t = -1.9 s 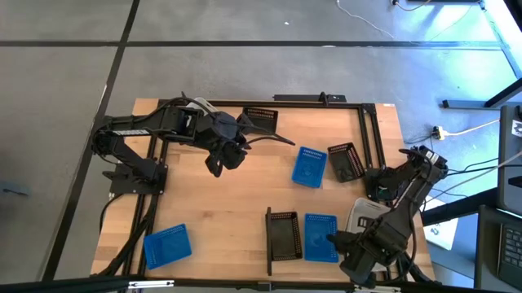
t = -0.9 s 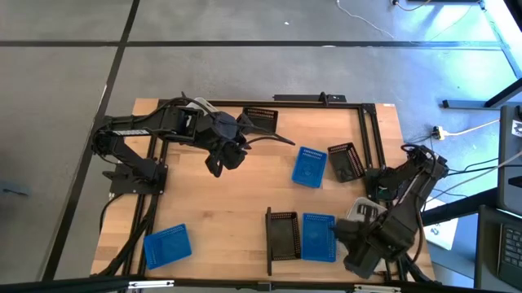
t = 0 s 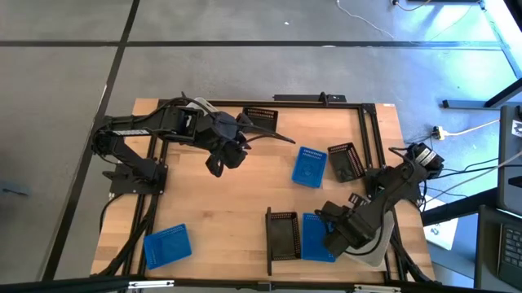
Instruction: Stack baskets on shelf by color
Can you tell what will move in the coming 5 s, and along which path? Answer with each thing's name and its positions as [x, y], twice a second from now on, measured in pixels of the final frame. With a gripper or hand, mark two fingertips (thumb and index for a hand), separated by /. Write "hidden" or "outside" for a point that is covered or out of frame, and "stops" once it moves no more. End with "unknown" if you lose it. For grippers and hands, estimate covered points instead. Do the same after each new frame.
blue perforated basket: [167, 246] [167, 246] [167, 246] [167, 246] [167, 246] [167, 246] [167, 246] [168, 245] [170, 242] [179, 237] [206, 207]
robot's left gripper: [251, 148]/[248, 152] [251, 148]/[248, 152] [243, 155]/[242, 161] [205, 170]/[207, 175] [187, 198]/[190, 201] [183, 220]/[185, 224] [175, 225]/[177, 229] [176, 229]/[178, 233] [183, 221]/[184, 225] [183, 224]/[183, 224] [207, 194]/[207, 194]
robot's right gripper: [339, 221]/[342, 218] [343, 238]/[345, 234] [332, 210]/[334, 206] [331, 166]/[334, 162] [341, 156]/[343, 151] [343, 158]/[345, 153] [343, 170]/[344, 165] [342, 171]/[343, 166] [342, 171]/[343, 166] [342, 171]/[343, 166] [343, 177]/[344, 172]

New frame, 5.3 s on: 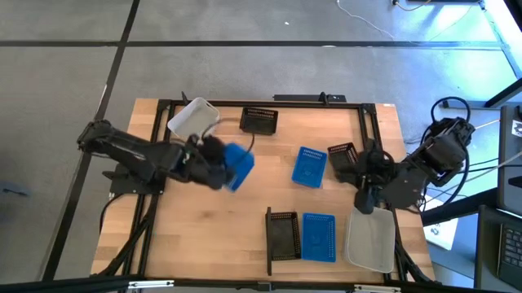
blue perforated basket: [232, 167] [256, 133] [262, 128] [264, 129] [264, 130] [263, 132] [265, 139] [270, 147] [296, 190] [316, 225] [322, 237]
robot's left gripper: [228, 150]/[228, 150] [247, 111]/[247, 111] [252, 112]/[252, 113] [253, 114]/[253, 114] [253, 115]/[253, 115] [252, 114]/[256, 118] [253, 133]/[256, 137] [249, 148]/[252, 152] [233, 144]/[236, 149] [227, 137]/[230, 142] [227, 135]/[231, 139]
robot's right gripper: [336, 177]/[337, 172] [302, 157]/[303, 152] [283, 141]/[285, 137] [276, 134]/[278, 130] [275, 125]/[275, 125] [274, 126]/[275, 126] [277, 126]/[277, 126] [282, 123]/[282, 123] [314, 173]/[314, 173] [333, 205]/[334, 205] [337, 218]/[337, 218]

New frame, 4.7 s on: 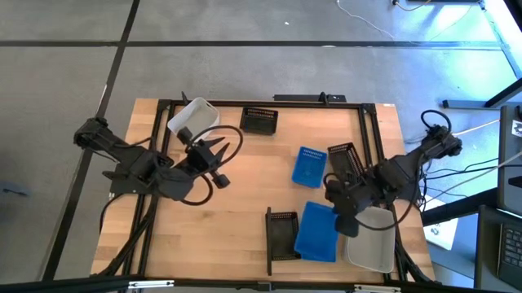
blue perforated basket: [318, 230] [324, 242] stops
robot's left gripper: [227, 137]/[230, 141] [227, 135]/[231, 139] [227, 135]/[231, 139] [227, 135]/[231, 139] [227, 135]/[231, 139] [227, 134]/[231, 138] [232, 124]/[235, 128] [241, 118]/[242, 122] [243, 120]/[242, 123] [244, 127]/[243, 130] [245, 127]/[244, 130]
robot's right gripper: [334, 212]/[334, 212] [336, 221]/[336, 221] [337, 222]/[337, 220] [333, 223]/[333, 220] [332, 224]/[332, 221] [330, 224]/[329, 221] [324, 201]/[324, 198] [339, 164]/[340, 160] [354, 146]/[355, 142] [358, 128]/[360, 124] [359, 123]/[361, 119]

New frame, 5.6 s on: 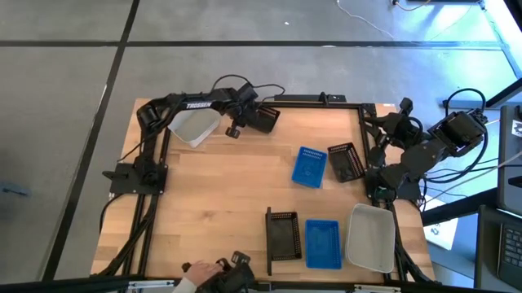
black perforated basket: [260, 117] [266, 95] [285, 104] [291, 110] [290, 112] [287, 113] [287, 113] [289, 116] stops
human hand: [215, 273]/[221, 266] [216, 287]/[222, 278] outside outside outside outside outside outside outside outside outside
robot's left gripper: [247, 123]/[247, 123] [249, 101]/[249, 101] [270, 105]/[270, 105] [273, 112]/[273, 112] [273, 114]/[273, 114] [272, 115]/[272, 115] [272, 115]/[272, 115] [272, 117]/[272, 117] [273, 119]/[273, 119] stops
robot's right gripper: [359, 123]/[361, 119] [354, 127]/[356, 124] [338, 119]/[340, 115] [311, 117]/[313, 113] [303, 112]/[304, 109] [300, 104]/[302, 100] [299, 107]/[301, 104] [302, 108]/[304, 105] [302, 109]/[302, 109] stops

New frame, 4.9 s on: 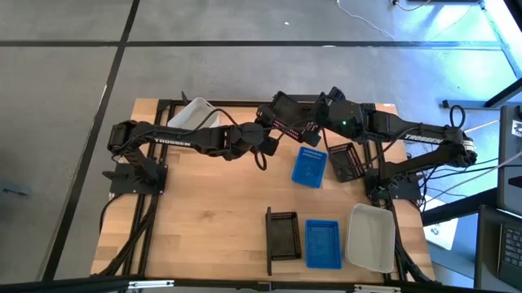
black perforated basket: [290, 116] [293, 115] [294, 113] [306, 123] [312, 142] [310, 185] [302, 214] [290, 222] [284, 223] stops
robot's left gripper: [276, 118]/[275, 120] [281, 131]/[280, 132] [278, 144]/[278, 146] [255, 138]/[255, 140] [231, 129]/[232, 132] [226, 130]/[227, 132] stops
robot's right gripper: [302, 109]/[302, 109] [306, 109]/[306, 109] [309, 104]/[309, 104] [327, 109]/[327, 109] [329, 137]/[329, 137] [331, 188]/[331, 188] [316, 213]/[316, 213] [302, 216]/[302, 216] [296, 218]/[298, 218] stops

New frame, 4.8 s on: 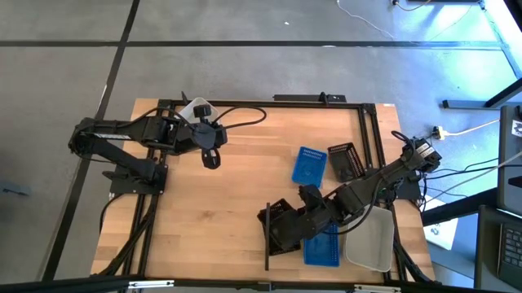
robot's left gripper: [227, 130]/[227, 132] [227, 130]/[227, 132] [227, 130]/[227, 132] [227, 130]/[227, 132] [227, 130]/[227, 133] [228, 133]/[228, 136] [228, 133]/[228, 136] [227, 138]/[227, 141] [227, 138]/[227, 141] [227, 138]/[227, 141] [225, 166]/[225, 168]
robot's right gripper: [297, 219]/[298, 218] [295, 219]/[299, 218] [301, 224]/[304, 223] [309, 226]/[309, 226] [306, 229]/[306, 229] [309, 226]/[309, 226] [302, 237]/[302, 237] [296, 222]/[296, 222] [288, 213]/[288, 213] [286, 213]/[286, 213] [300, 193]/[300, 193]

